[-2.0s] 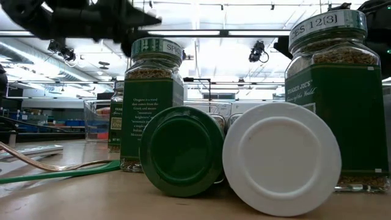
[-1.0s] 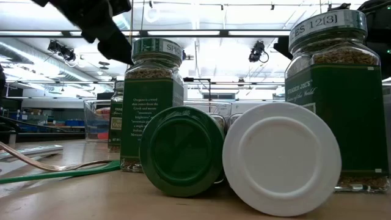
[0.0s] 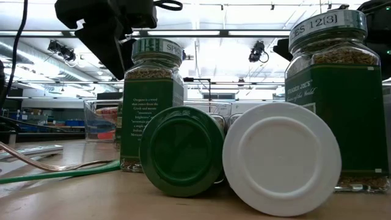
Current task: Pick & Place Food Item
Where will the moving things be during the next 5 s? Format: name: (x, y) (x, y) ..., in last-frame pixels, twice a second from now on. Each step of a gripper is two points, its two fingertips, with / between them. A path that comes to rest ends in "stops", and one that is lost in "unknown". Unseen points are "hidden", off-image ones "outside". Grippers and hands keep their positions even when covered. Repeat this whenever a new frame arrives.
green-labelled oregano jar: (128, 117) (131, 117) (131, 117) (155, 87) (179, 58) (197, 37) (191, 71) hidden hidden hidden hidden
robot's left gripper: (138, 88)/(122, 79) (143, 88)/(130, 83) (143, 101)/(129, 100) (141, 100)/(132, 101) (172, 50)/(170, 44) (178, 37)/(182, 28) (177, 63)/(184, 61) (185, 91)/(190, 93) (182, 110)/(186, 111) (180, 111)/(184, 112) (179, 112)/(184, 113)
robot's right gripper: (276, 44)/(272, 50) (276, 44)/(272, 50) (276, 44)/(272, 50) (276, 44)/(272, 50) (276, 47)/(272, 52) (276, 49)/(272, 54) (276, 49)/(272, 54) (276, 49)/(272, 54) (275, 51)/(272, 56) stops

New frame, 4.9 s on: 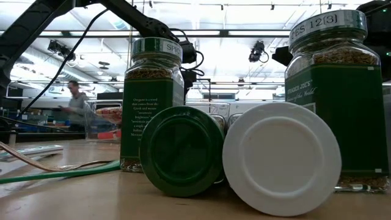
green-labelled oregano jar: (153, 106) (153, 106) (153, 106) (153, 106) (153, 106) (153, 106) (153, 106) (153, 106) (153, 106) (156, 107) (167, 79)
robot's left gripper: (179, 112)/(184, 113) (203, 68)/(207, 63) (214, 35)/(216, 25) (168, 45)/(157, 29) (153, 47)/(134, 27) (172, 26)/outside (182, 39)/(140, 2) (184, 61)/(136, 28) (182, 79)/(139, 59) (178, 74)/(152, 62) (174, 64)/(153, 55)
robot's right gripper: (275, 52)/(271, 57) (275, 52)/(271, 57) (275, 52)/(271, 57) (275, 52)/(271, 57) (275, 54)/(271, 60) (275, 58)/(271, 63) (275, 62)/(271, 67) (275, 63)/(271, 68) (275, 64)/(271, 69) (275, 64)/(271, 69) (275, 67)/(271, 72)

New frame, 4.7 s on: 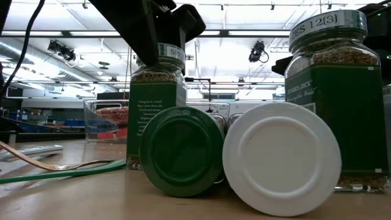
green-labelled oregano jar: (157, 108) (174, 61) (213, 20) (248, 13) (230, 41) (212, 70) (200, 95) (198, 115) (197, 123) stops
robot's left gripper: (177, 75)/(152, 64) (178, 38)/(160, 26) (218, 5)/outside (202, 2)/outside (188, 42)/(190, 35) (191, 63)/(196, 60) (199, 85)/(203, 85) (199, 105)/(203, 105) (197, 110)/(200, 110) stops
robot's right gripper: (275, 64)/(271, 70) (275, 67)/(271, 72) (275, 69)/(272, 74) (276, 72)/(272, 76) (276, 73)/(272, 78) (276, 76)/(272, 80) (277, 79)/(273, 83) stops

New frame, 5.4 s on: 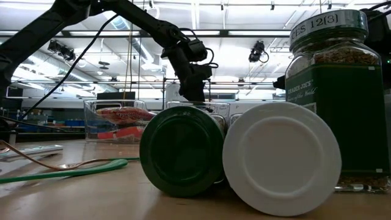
green-labelled oregano jar: (336, 104) (336, 104) (336, 104) (336, 104) (336, 104) (336, 104) (336, 104) (336, 104) (336, 104) (336, 104) (324, 75)
robot's left gripper: (201, 109)/(205, 107) (220, 80)/(223, 74) (249, 16)/(249, 2) (231, 41)/(222, 20) (224, 25)/(210, 1) (281, 9)/outside (321, 20)/outside (338, 44)/outside (348, 58)/(344, 12) (350, 52)/(348, 25) (334, 52)/(330, 32)
robot's right gripper: (277, 81)/(273, 86) (277, 81)/(273, 85) (277, 83)/(273, 86) (277, 83)/(273, 87) (276, 83)/(273, 87) (279, 95)/(276, 99) (280, 99)/(277, 102) stops

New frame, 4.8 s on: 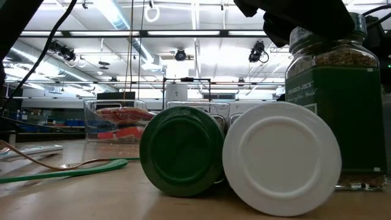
green-labelled oregano jar: (335, 104) (307, 32) hidden hidden hidden hidden hidden hidden hidden (182, 119) (181, 123)
robot's left gripper: (346, 54)/(344, 31) outside outside outside outside outside (202, 16)/(213, 10) (183, 73)/(190, 73) (180, 89)/(187, 87) (183, 110)/(190, 110) (186, 113)/(193, 113)
robot's right gripper: (280, 99)/(277, 102) (281, 101)/(278, 104) (282, 102)/(278, 105) (282, 102)/(278, 105) (282, 103)/(279, 106) (283, 105)/(280, 108) stops

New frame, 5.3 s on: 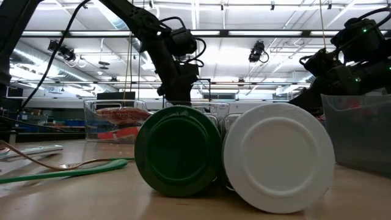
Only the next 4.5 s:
spice jar with green lid: (178, 151) (178, 151) (178, 151) (178, 151) (178, 151) (160, 146) (147, 144) (153, 144) (201, 143) (201, 143)
copper fork with green handle: (66, 157) (66, 157) (66, 157) (66, 157) (66, 157) (66, 157) (66, 157) (66, 157) (98, 156) (98, 156)
robot's left gripper: (185, 112)/(191, 112) (195, 70)/(200, 67) (195, 42)/(190, 36) (187, 51)/(147, 65) (228, 76)/(169, 103) (195, 121)/(127, 133) (183, 123)/(125, 131) (162, 117)/(136, 120) (161, 118)/(153, 120) (187, 109)/(157, 113)

